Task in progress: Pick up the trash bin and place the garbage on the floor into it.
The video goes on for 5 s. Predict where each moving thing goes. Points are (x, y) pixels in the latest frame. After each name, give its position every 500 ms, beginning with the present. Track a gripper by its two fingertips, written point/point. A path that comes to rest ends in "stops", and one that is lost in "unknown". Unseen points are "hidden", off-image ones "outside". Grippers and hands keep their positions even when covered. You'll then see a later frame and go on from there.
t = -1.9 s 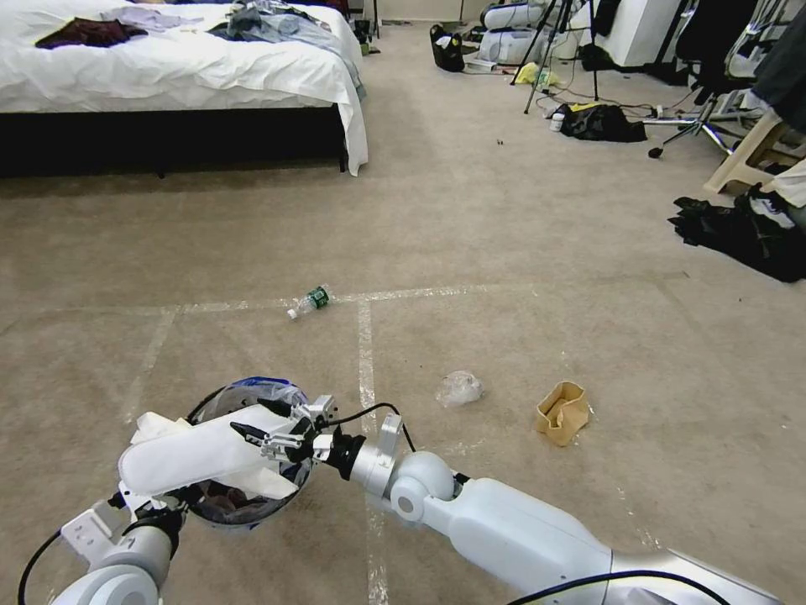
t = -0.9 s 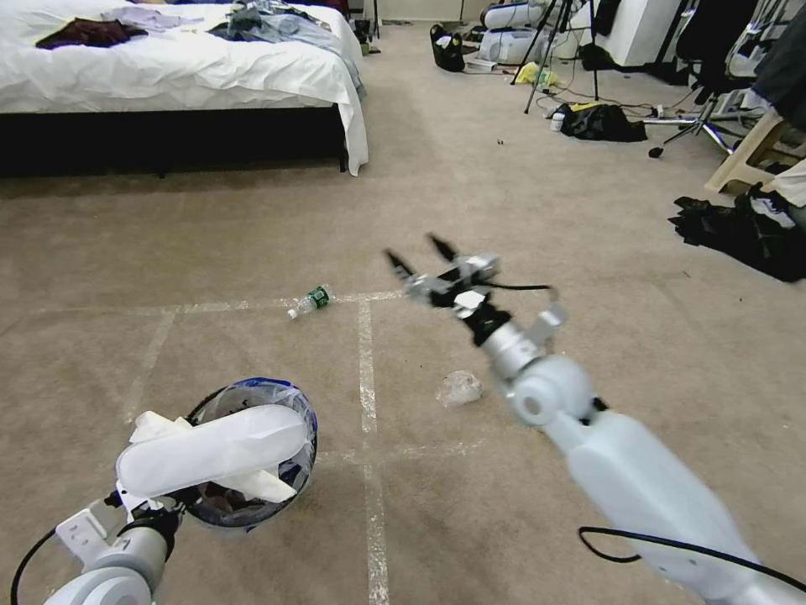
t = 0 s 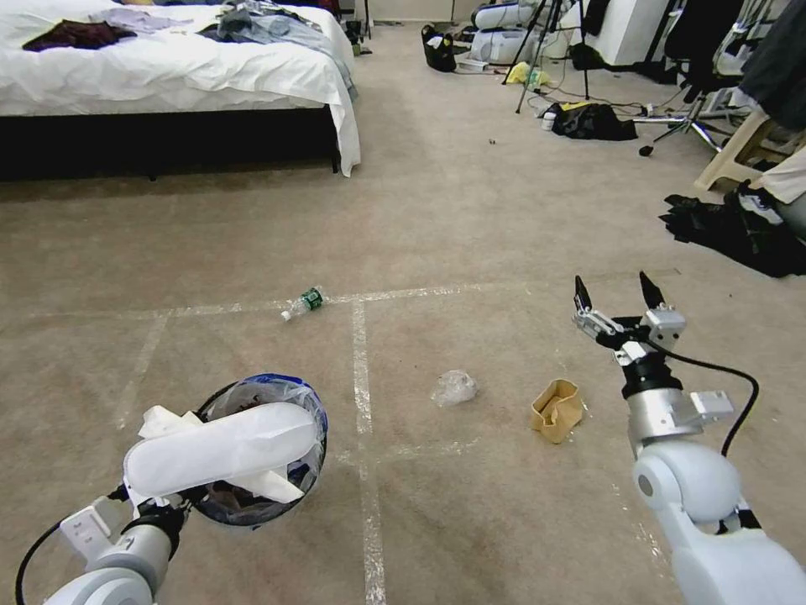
brown paper bag: (557, 410) (527, 399) (504, 391) (498, 391) (500, 403) (509, 436) (515, 458) stops
crumpled clear plastic wrap: (453, 388) (426, 386) (405, 384) (400, 386) (400, 397) (402, 429) (403, 450) stops
plastic bottle with green label: (305, 302) (270, 312) (243, 319) (237, 323) (233, 331) (224, 353) (218, 368) stops
robot's right gripper: (642, 271)/(578, 275) (639, 289)/(576, 290) (620, 292)/(560, 294) (605, 300)/(546, 302) (600, 302)/(542, 304) (598, 301)/(541, 303) (592, 303)/(536, 305) (609, 392)/(554, 384) (586, 439)/(542, 418) (525, 449)/(491, 431) (513, 461)/(484, 447)

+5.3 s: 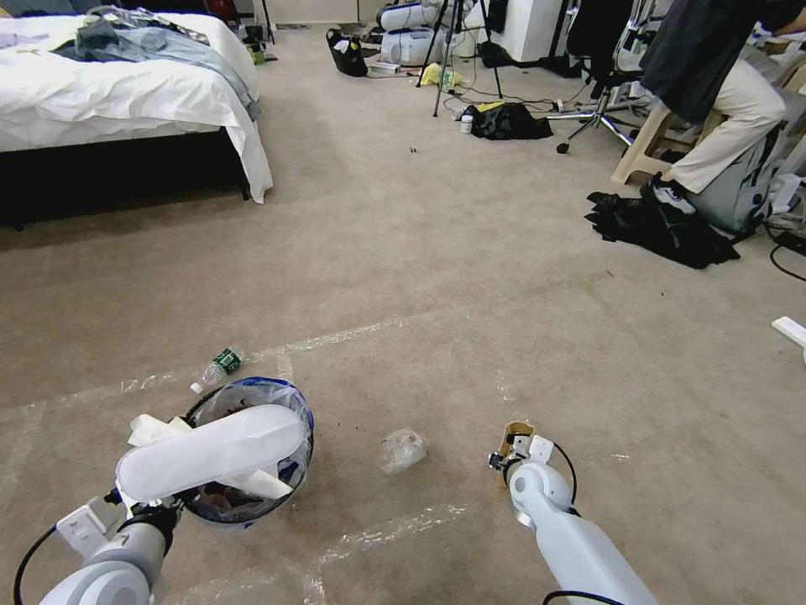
white slipper: (210, 451) (208, 451) (207, 452) (208, 454) (208, 455) (214, 454) (216, 453) (221, 453) stops
white paper towel: (208, 456) (206, 456) (205, 456) (205, 456) (201, 458) (193, 463) (192, 462) (189, 461) stops
brown paper bag: (516, 456) (504, 406) (403, 371) (248, 364) (238, 412) (234, 422) (237, 429) (239, 436) (244, 442) stops
robot's right gripper: (507, 459)/(493, 452) (504, 436)/(504, 436) (404, 311)/(404, 311) (255, 379)/(255, 379) (245, 423)/(245, 423) (242, 434)/(242, 434) (239, 435)/(238, 435) (248, 451)/(248, 451) (252, 455)/(252, 455) (260, 444)/(252, 448) (272, 411)/(233, 432)

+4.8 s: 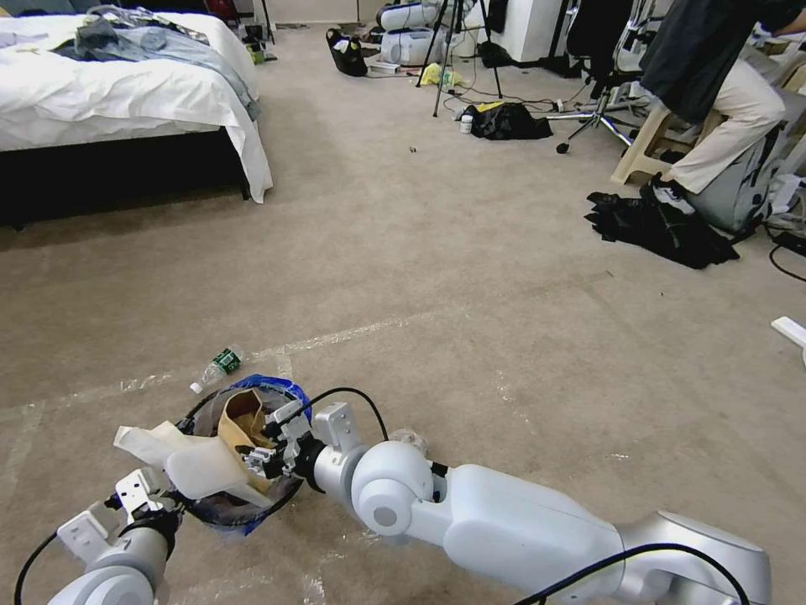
black mesh trash bin with liner: (242, 454) (233, 456) (225, 458) (217, 460) (212, 465) (210, 468) (209, 469) (208, 469) (210, 470) (214, 469) (218, 467)
white slipper: (225, 456) (217, 458) (209, 460) (200, 463) (197, 469) (194, 474) (194, 475) (194, 475) (196, 476) (200, 474) (203, 472)
white paper towel: (188, 463) (177, 464) (167, 465) (156, 466) (151, 472) (147, 476) (146, 478) (146, 479) (149, 479) (154, 477) (157, 474)
brown paper bag: (248, 441) (242, 443) (236, 445) (230, 446) (228, 451) (226, 454) (225, 455) (225, 455) (227, 456) (231, 455) (234, 453)
crumpled clear plastic wrap: (403, 450) (403, 450) (403, 450) (403, 450) (403, 450) (403, 450) (403, 450) (403, 450) (399, 451) (403, 428) (298, 383)
robot's left gripper: (194, 473)/(194, 472) (193, 472)/(193, 472) (183, 472)/(183, 472) (163, 479)/(164, 479) (151, 486)/(152, 485) (157, 490)/(157, 490) (149, 493)/(150, 492) (155, 492)/(155, 492) (156, 494)/(156, 494) (161, 491)/(161, 491) (162, 488)/(163, 488)
robot's right gripper: (266, 431)/(240, 446) (301, 330)/(246, 354) (456, 232)/(402, 250) (533, 242)/(480, 263) (483, 337)/(444, 363) (459, 420)/(429, 445) (416, 432)/(388, 457) (430, 438)/(401, 463) (421, 446)/(406, 458) (418, 436)/(418, 436) (367, 345)/(367, 346)

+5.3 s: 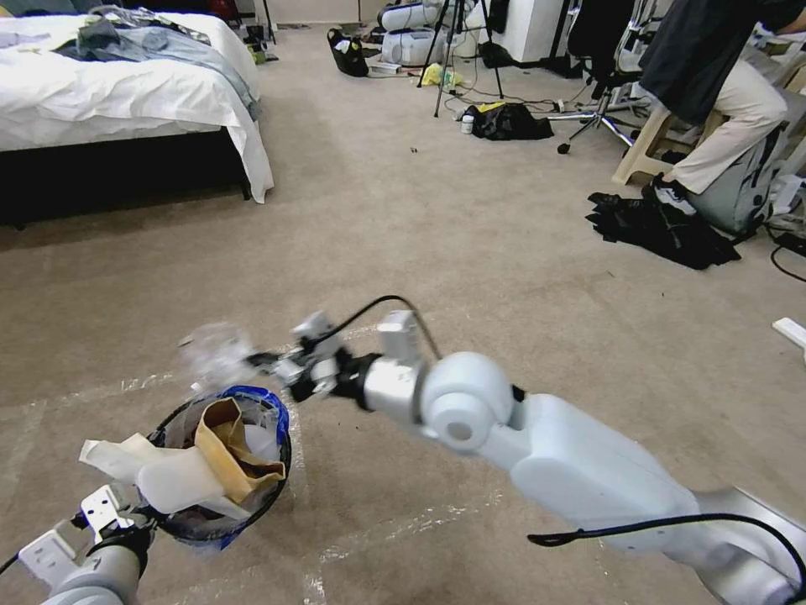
brown paper bag: (236, 451) (236, 450) (234, 450) (233, 453) (235, 456) (237, 457) (241, 459) (246, 460) (245, 463) stops
crumpled clear plastic wrap: (218, 354) (173, 455) (184, 476) (208, 470) (212, 470) (212, 462) (209, 453) (205, 447) (207, 446) (222, 434) (228, 433)
robot's right gripper: (261, 352)/(260, 353) (202, 445)/(202, 445) (217, 468)/(217, 468) (233, 461)/(233, 461) (237, 462)/(236, 462) (249, 445)/(231, 460) (265, 429)/(220, 465) (271, 414)/(220, 452) (275, 393)/(224, 430) (279, 389)/(229, 424) (280, 385)/(228, 421)

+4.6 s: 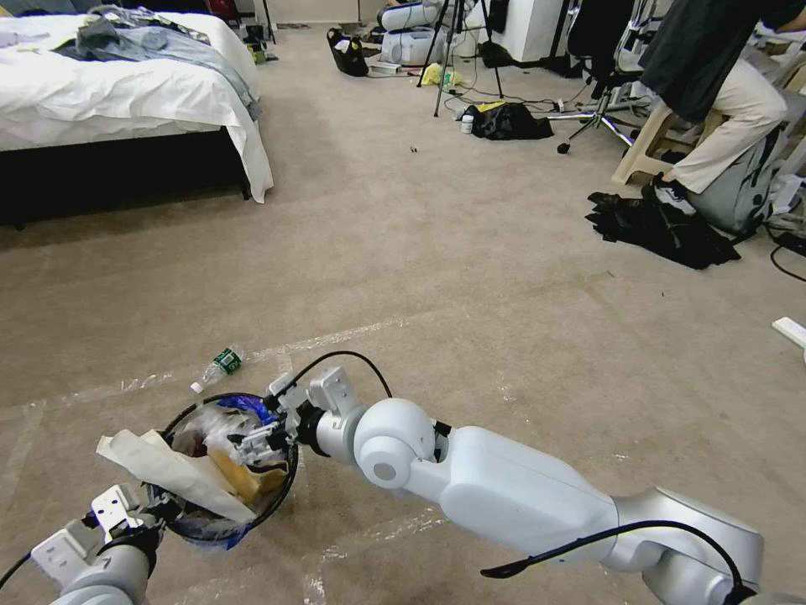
black mesh trash bin with liner: (227, 469) (221, 468) (215, 467) (212, 466) (212, 465) (210, 466) (209, 467) (207, 469) (202, 469) (196, 470) (195, 470)
white paper towel: (171, 471) (166, 471) (162, 470) (159, 470) (159, 469) (158, 469) (156, 470) (154, 471) (149, 471) (142, 471) (141, 471)
brown paper bag: (244, 468) (240, 465) (236, 463) (233, 461) (233, 460) (232, 461) (231, 461) (230, 462) (225, 463) stops
plastic bottle with green label: (218, 368) (218, 368) (218, 368) (220, 367) (224, 366) (258, 358) (311, 345) (365, 333) (376, 337) (376, 345) (376, 371)
robot's left gripper: (173, 487)/(173, 487) (174, 486)/(174, 486) (167, 487)/(167, 486) (159, 485)/(159, 484) (162, 485)/(162, 485) (157, 486)/(157, 486) (160, 486)/(160, 486) (157, 488)/(157, 488) (148, 488)/(148, 487) stops
robot's right gripper: (281, 397)/(231, 433) (279, 380)/(227, 415) (340, 257)/(286, 270) (552, 204)/(496, 212) (643, 253)/(581, 252) (632, 261)/(572, 258) (627, 264)/(568, 261) (622, 266)/(564, 264) (614, 268)/(556, 268) (606, 270)/(548, 271) (605, 271)/(547, 272)

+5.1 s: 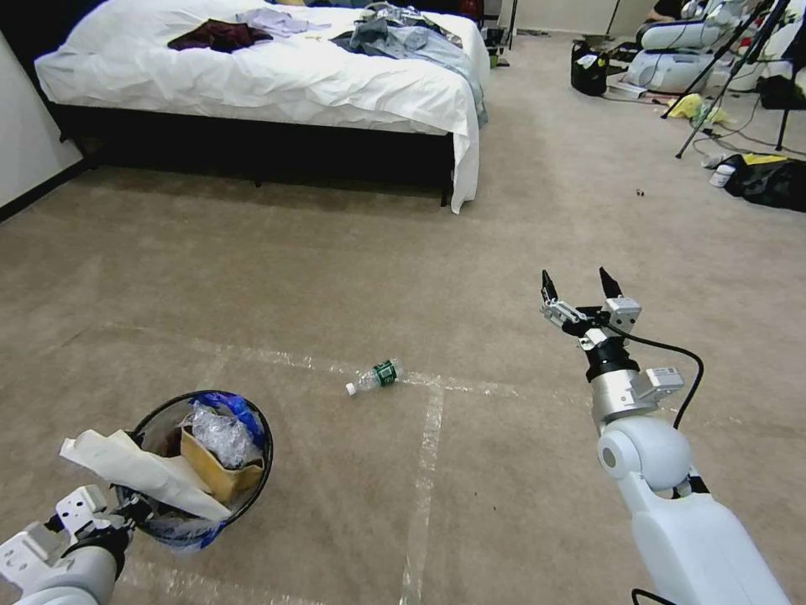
black mesh trash bin with liner: (195, 470) (196, 470) (198, 470) (194, 472) (190, 473) (183, 476) (180, 478) stops
white paper towel: (141, 471) (142, 471) (144, 471) (139, 474) (134, 476) (126, 480) (123, 484) (121, 485) (124, 486) stops
brown paper bag: (219, 463) (220, 463) (222, 463) (218, 464) (214, 465) (207, 468) (204, 471) stops
crumpled clear plastic wrap: (223, 435) (224, 435) (225, 435) (222, 436) (218, 438) (211, 440) (208, 442) stops
plastic bottle with green label: (375, 377) (374, 410) (374, 435) stops
robot's left gripper: (145, 489)/(145, 489) (146, 488)/(146, 488) (147, 488)/(147, 488) (148, 488)/(148, 488) (145, 488)/(145, 488) (130, 497)/(130, 497) (128, 501)/(128, 501) stops
robot's right gripper: (605, 271)/(547, 272) (603, 272)/(546, 273) (601, 272)/(544, 273) (524, 306)/(476, 315) (453, 373)/(425, 406) (401, 384)/(398, 426) (393, 402)/(397, 443) (392, 417)/(394, 453) (390, 419)/(391, 450) (383, 402)/(383, 433) (377, 411)/(378, 444)

